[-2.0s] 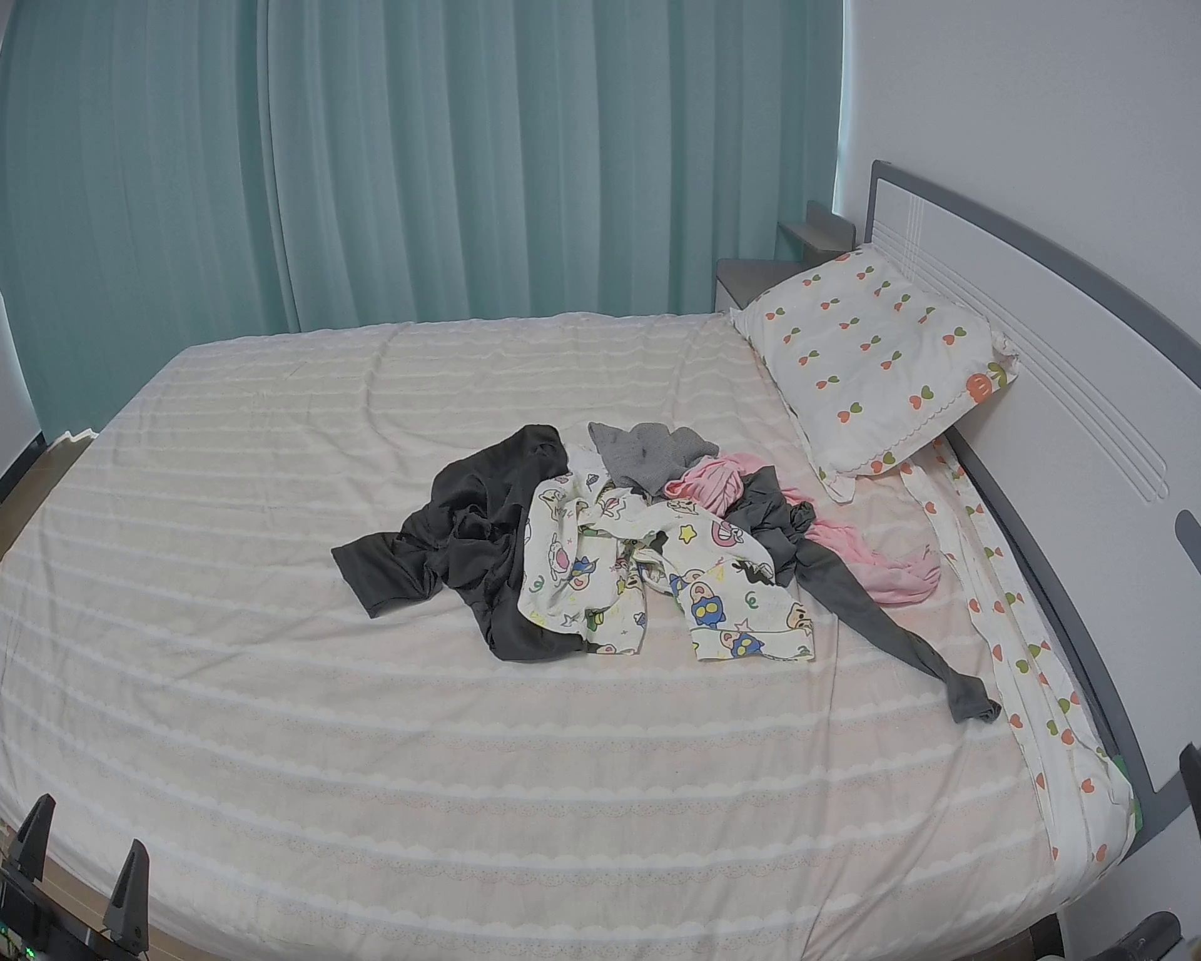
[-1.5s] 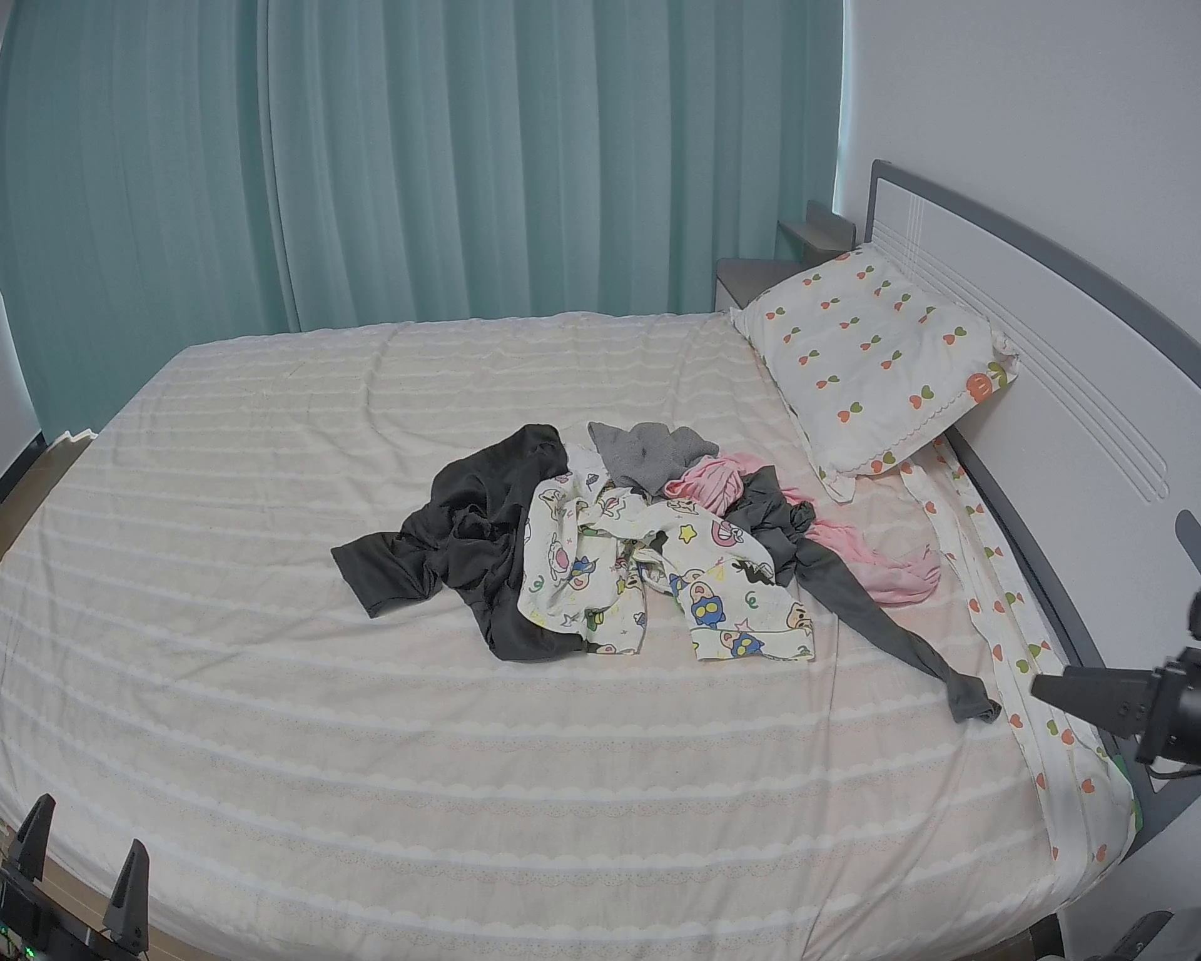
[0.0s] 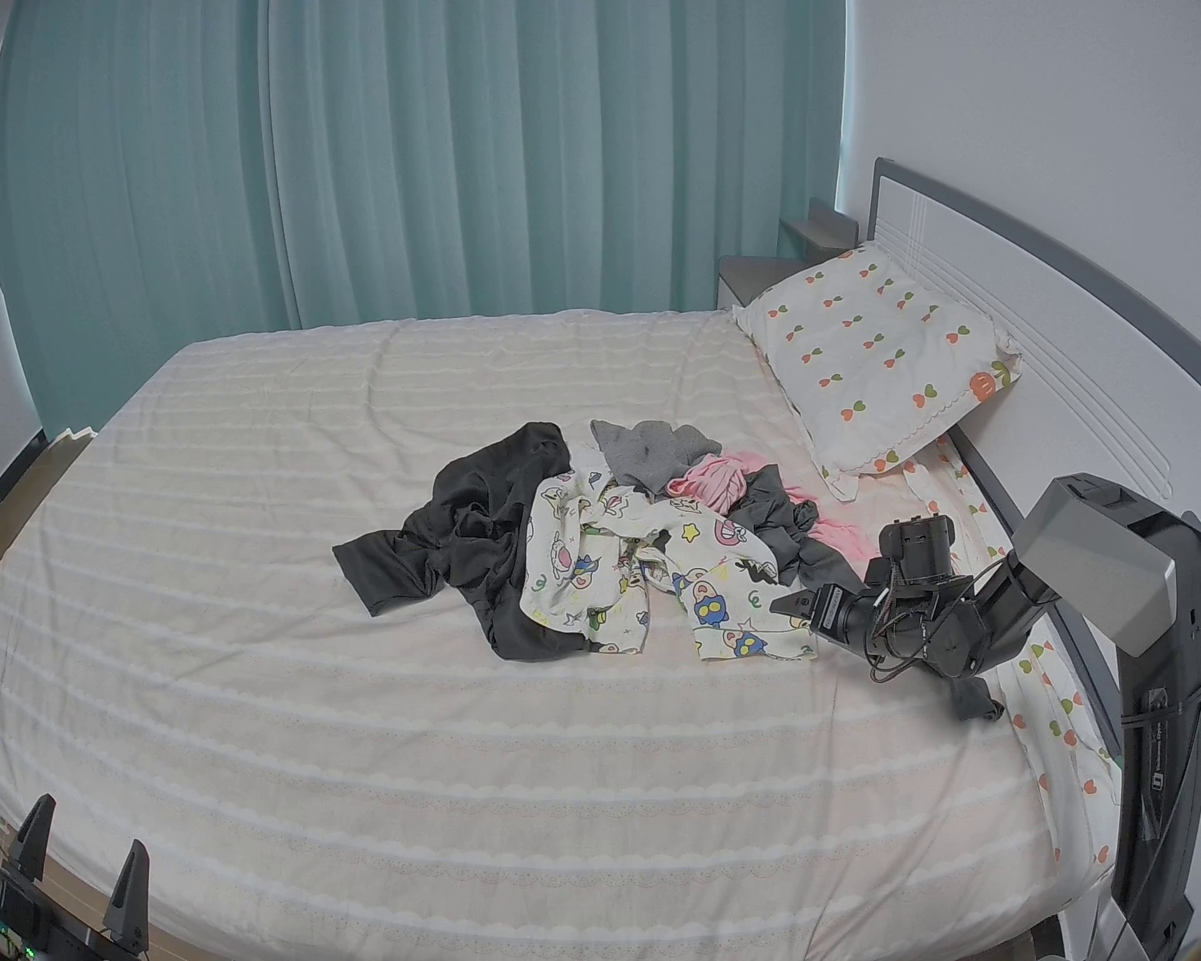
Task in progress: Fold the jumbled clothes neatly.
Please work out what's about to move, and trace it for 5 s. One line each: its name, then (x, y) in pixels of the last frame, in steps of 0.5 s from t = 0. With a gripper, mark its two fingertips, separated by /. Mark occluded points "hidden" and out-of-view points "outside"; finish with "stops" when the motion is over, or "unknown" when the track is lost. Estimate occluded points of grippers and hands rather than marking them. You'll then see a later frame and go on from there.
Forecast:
white cartoon-print pajama shirt: (653, 569) (692, 571) (716, 574) (719, 576) (717, 576) (715, 578) (715, 590) (715, 601) (711, 606) (702, 600) (692, 595)
robot's left gripper: (54, 800)/(140, 844) (54, 800)/(140, 844) (55, 800)/(140, 844) (56, 800)/(141, 845) (56, 800)/(141, 845) (56, 801)/(141, 845) (56, 801)/(142, 845) (57, 801)/(143, 847) (6, 743)/(64, 786) (185, 735)/(223, 825) (383, 754)/(454, 828)
robot's right gripper: (773, 609)/(829, 638) (778, 608)/(833, 637) (822, 599)/(879, 623) (817, 601)/(872, 619) (803, 602)/(828, 609) (818, 617)/(821, 618) (817, 660)/(819, 660) (804, 660)/(805, 661) (792, 624)/(793, 625) (786, 553)/(785, 555) (750, 418)/(749, 422)

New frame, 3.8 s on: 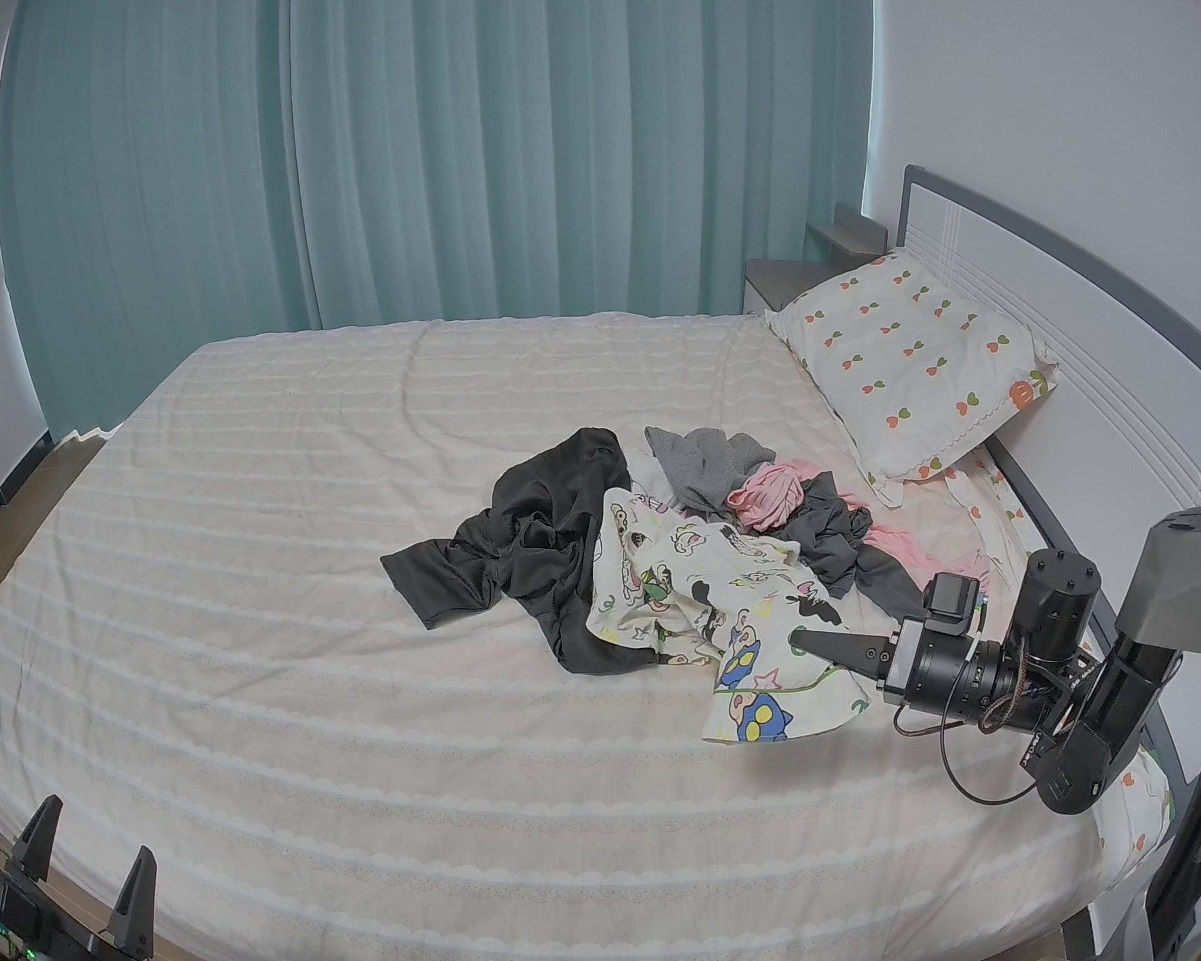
white cartoon-print pajama shirt: (715, 608) (706, 602) (696, 597) (687, 591) (681, 598) (677, 603) (670, 605) (661, 607) (651, 608) (698, 648) (713, 638)
robot's left gripper: (56, 797)/(140, 844) (77, 702)/(114, 778) (315, 754)/(376, 836) (473, 798)/(550, 870) (509, 822)/(595, 882) (533, 781)/(622, 831) (546, 812)/(631, 847) (553, 771)/(641, 792) (577, 783)/(585, 785) (515, 750)/(520, 750) (402, 623)/(406, 623)
robot's right gripper: (794, 633)/(795, 635) (788, 599)/(788, 600) (766, 474)/(766, 477) (730, 367)/(729, 372) (718, 375)/(718, 380) (713, 380)/(713, 385) (667, 390)/(667, 395) (642, 384)/(643, 390) (687, 399)/(687, 404) (777, 432)/(778, 436) (905, 454)/(905, 457)

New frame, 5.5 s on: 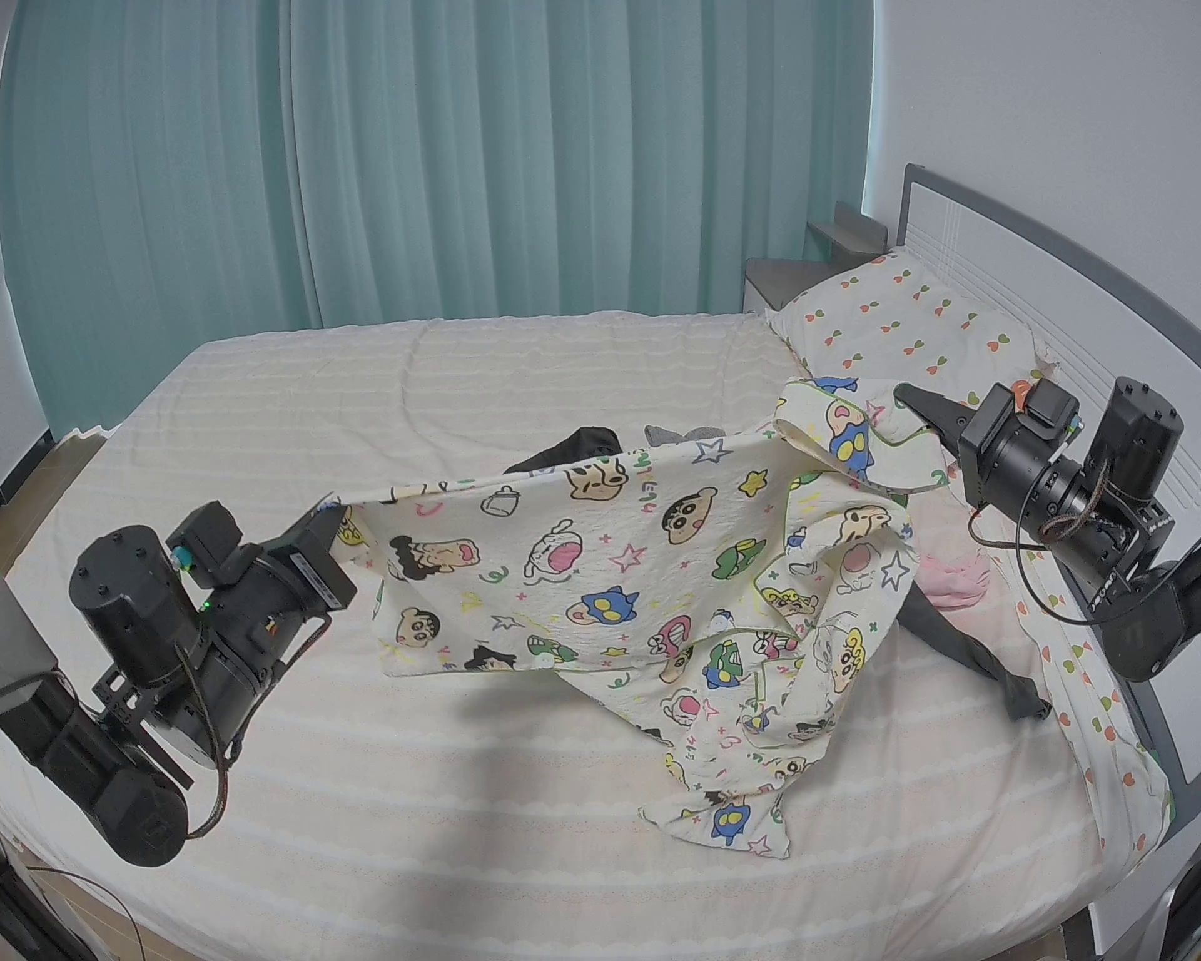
white cartoon-print pajama shirt: (679, 589) (629, 516) (634, 572) (632, 621) (631, 623) (631, 622) (625, 625) (616, 638) (607, 642) (600, 634) (595, 625)
robot's left gripper: (326, 491)/(330, 490) (258, 378)/(262, 375) (267, 490)/(271, 488) (273, 559)/(277, 558) (273, 585)/(277, 583) (270, 576)/(274, 575) (254, 565)/(258, 563) (233, 556)/(237, 554) (220, 548)/(224, 546) (204, 526)/(208, 524) (196, 512)/(199, 510)
robot's right gripper: (898, 388)/(899, 391) (918, 282)/(919, 285) (911, 408)/(912, 412) (906, 483)/(908, 486) (907, 499)/(909, 501) (908, 499)/(909, 501) (905, 491)/(906, 494) (890, 483)/(891, 486) (871, 474)/(873, 477) (870, 466)/(871, 469) (870, 452)/(871, 455)

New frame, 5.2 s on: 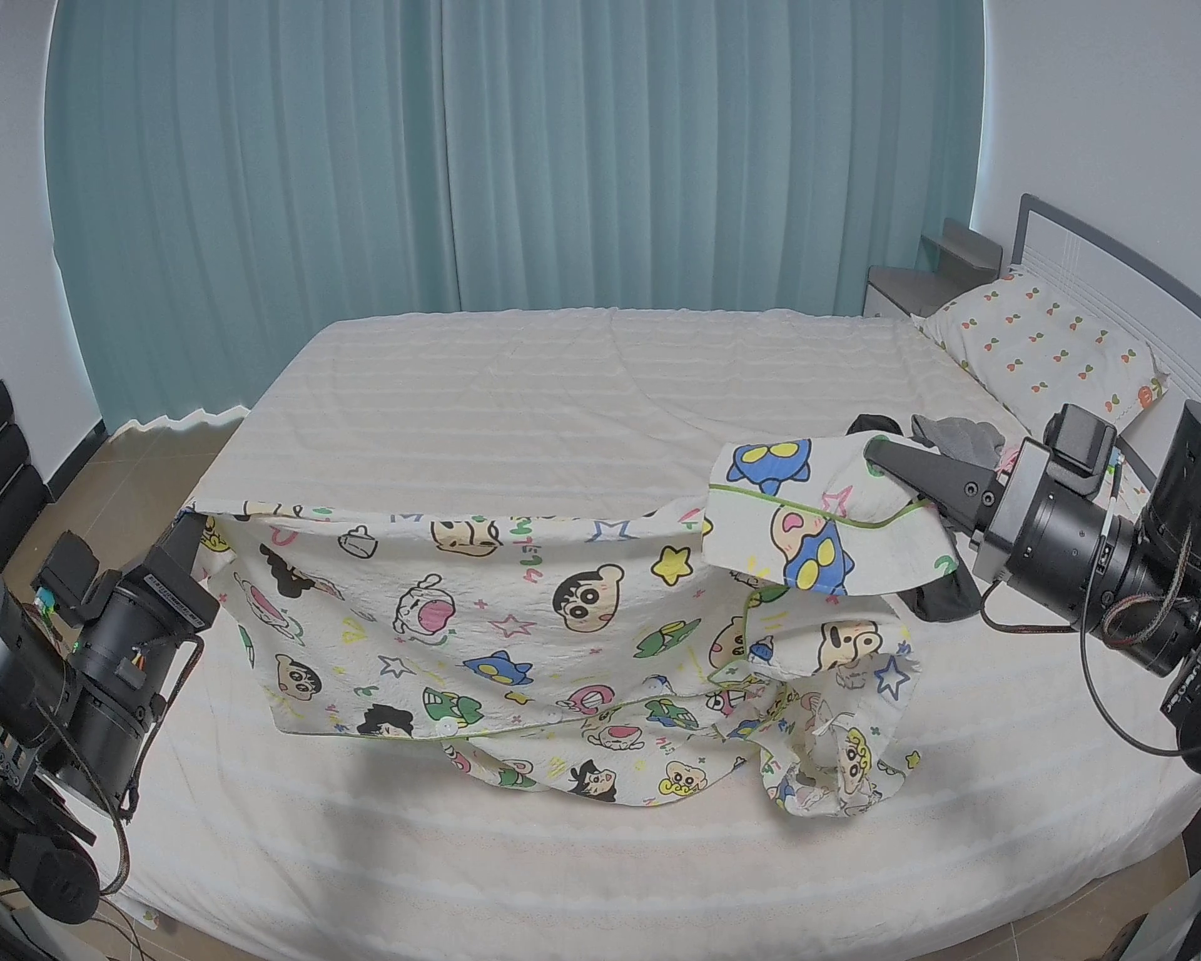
white cartoon-print pajama shirt: (593, 621) (600, 618) (608, 611) (611, 649) (612, 698) (618, 700) (629, 712) (640, 743) (640, 766) (634, 781) (632, 792)
robot's left gripper: (195, 510)/(198, 508) (192, 514)/(195, 511) (175, 511)/(178, 508) (153, 517)/(156, 515) (175, 558)/(178, 556) (221, 519)/(224, 517) (293, 501)/(298, 499) (362, 520)/(366, 518) (390, 569)/(394, 567) (397, 582)/(422, 573) (358, 587)/(425, 558)
robot's right gripper: (874, 448)/(875, 450) (901, 458)/(902, 461) (958, 453)/(957, 456) (1038, 458)/(1035, 461) (963, 521)/(962, 523) (917, 504)/(919, 506) (881, 475)/(883, 478) (851, 511)/(853, 513) (821, 548)/(823, 549) (796, 563)/(806, 569) (793, 512)/(829, 562)

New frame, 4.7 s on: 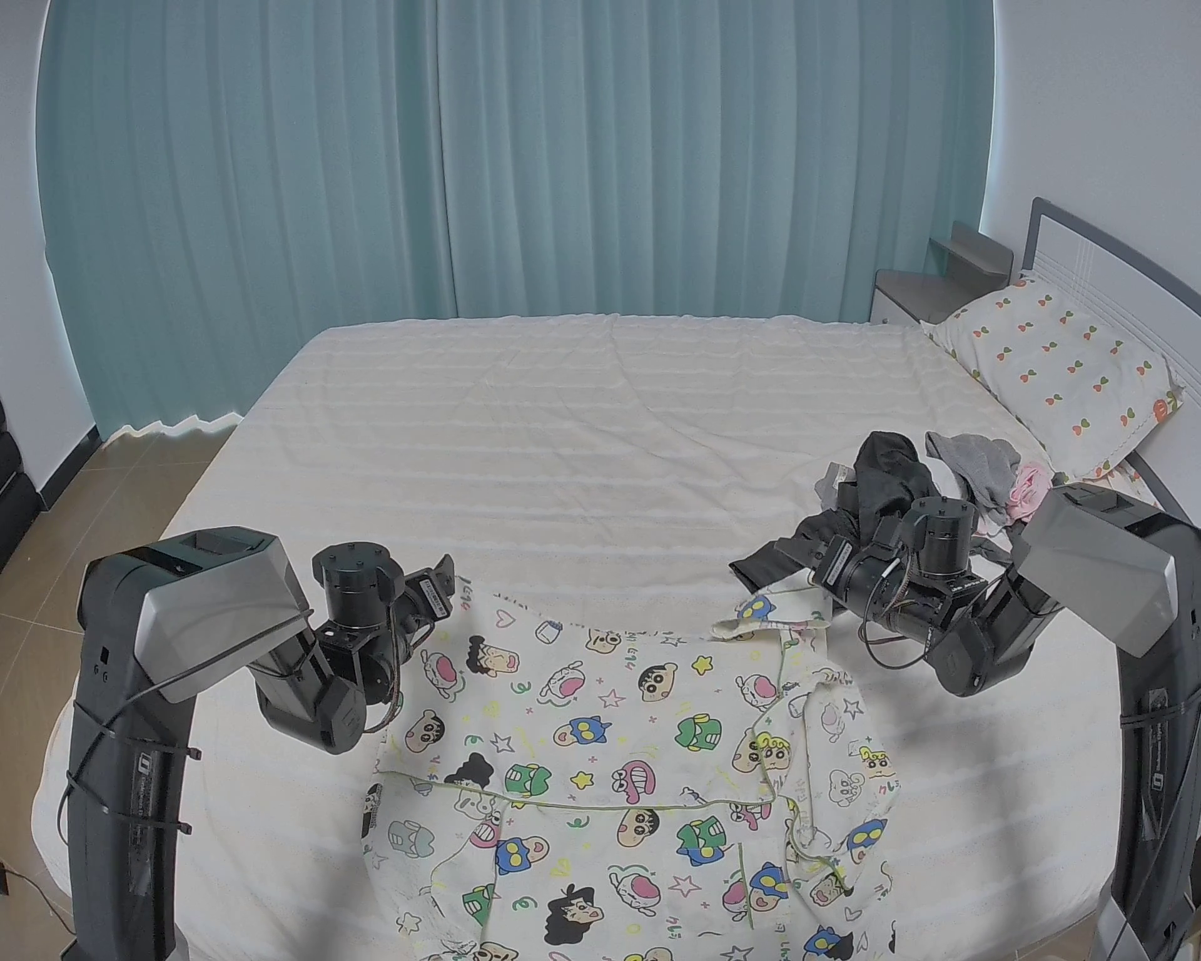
white cartoon-print pajama shirt: (632, 792) (632, 792) (632, 792) (632, 792) (632, 792) (632, 792) (632, 792) (637, 791) (646, 789) (675, 784) (686, 781)
robot's left gripper: (377, 587)/(444, 561) (342, 586)/(407, 556) (315, 618)/(378, 583) (305, 653)/(361, 606) (309, 707)/(342, 636) (314, 707)/(345, 638) (317, 729)/(349, 661) (316, 731)/(348, 663) (316, 733)/(349, 666) (314, 734)/(348, 667) (335, 751)/(373, 686)
robot's right gripper: (780, 534)/(818, 567) (805, 504)/(838, 558) (831, 483)/(858, 548) (866, 583)/(906, 637) (875, 724)/(923, 732) (833, 772)/(888, 769) (832, 752)/(879, 765) (868, 763)/(871, 764) (924, 738)/(927, 738) (966, 738)/(968, 739) (970, 735)/(985, 736)

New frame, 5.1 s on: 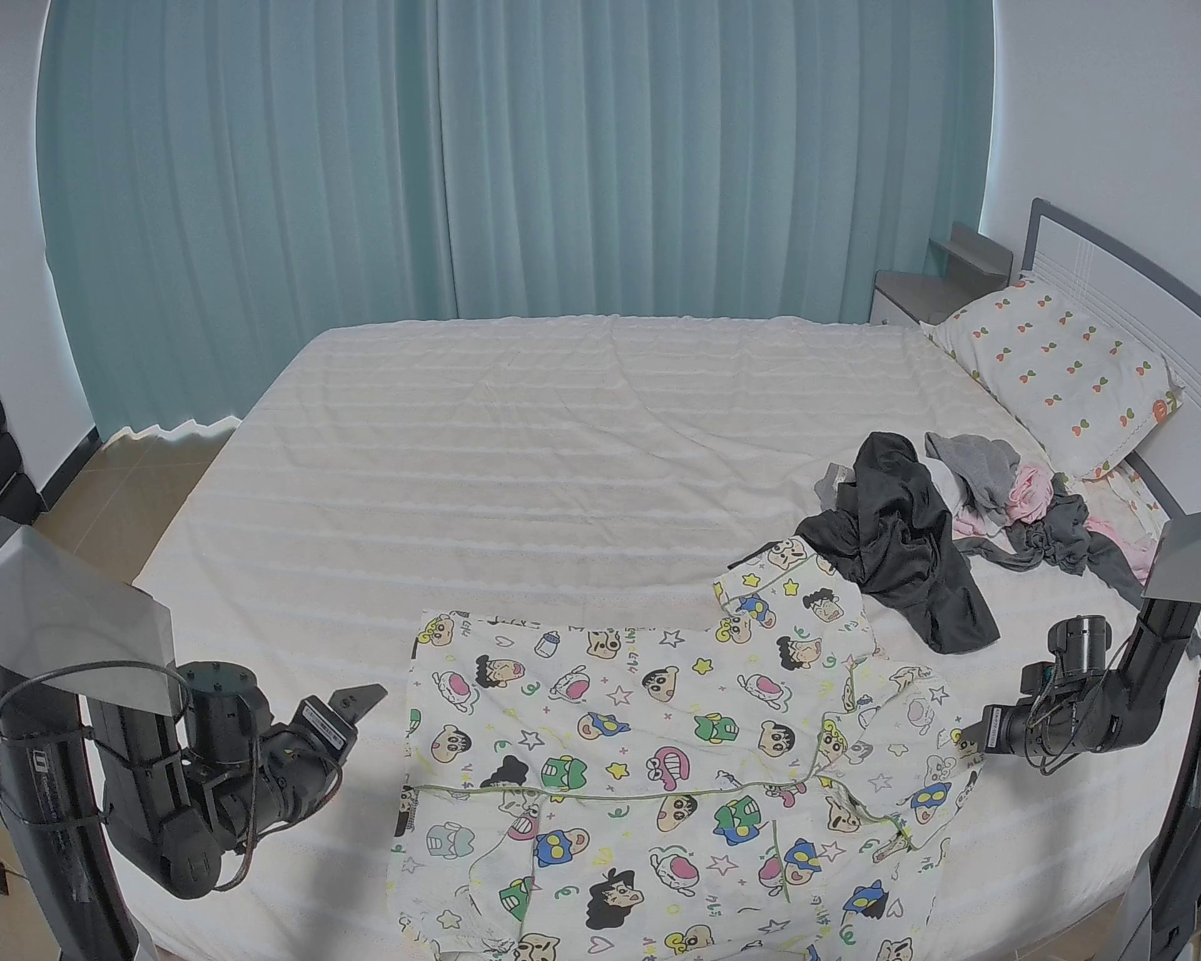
white cartoon-print pajama shirt: (687, 781) (687, 781) (686, 753) (684, 730) (683, 724) stops
robot's left gripper: (348, 766)/(389, 704) (409, 860)/(474, 815) (410, 866)/(472, 815) (436, 848)/(502, 799) (460, 843)/(539, 809) (468, 851)/(554, 827) (495, 825)/(500, 824) (443, 771)/(446, 770) (424, 730)/(427, 728) (408, 719)/(416, 715) (370, 739)/(435, 703)
robot's right gripper: (958, 733)/(995, 736) (924, 711)/(983, 718) (915, 718)/(967, 733) (906, 730)/(959, 742) (902, 721)/(955, 731) (897, 734)/(950, 743) stops

